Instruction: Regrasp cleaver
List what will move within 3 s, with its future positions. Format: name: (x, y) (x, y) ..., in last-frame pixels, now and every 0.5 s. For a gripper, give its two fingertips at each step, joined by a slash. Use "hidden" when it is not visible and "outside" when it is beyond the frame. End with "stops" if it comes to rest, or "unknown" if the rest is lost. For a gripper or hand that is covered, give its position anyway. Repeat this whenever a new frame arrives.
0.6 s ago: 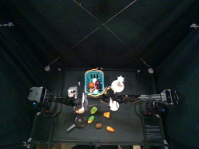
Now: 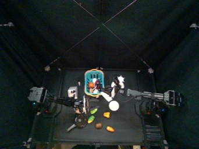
left gripper: (99, 100)/(99, 107) (101, 101)/(101, 104) (102, 100)/(103, 102) (103, 98)/(104, 100) stops

